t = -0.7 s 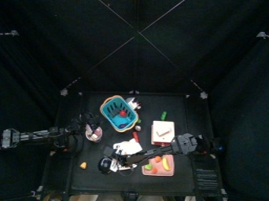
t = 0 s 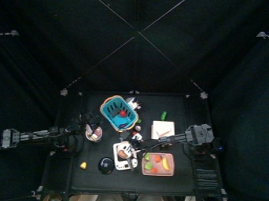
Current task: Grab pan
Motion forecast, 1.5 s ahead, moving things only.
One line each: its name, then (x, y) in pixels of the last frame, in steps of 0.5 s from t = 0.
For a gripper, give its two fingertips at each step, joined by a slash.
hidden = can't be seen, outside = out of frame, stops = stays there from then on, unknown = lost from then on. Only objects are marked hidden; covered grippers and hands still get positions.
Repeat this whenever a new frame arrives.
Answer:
right gripper: (127, 154)/(124, 147) (130, 151)/(128, 147) (130, 149)/(129, 147) (131, 148)/(130, 146)

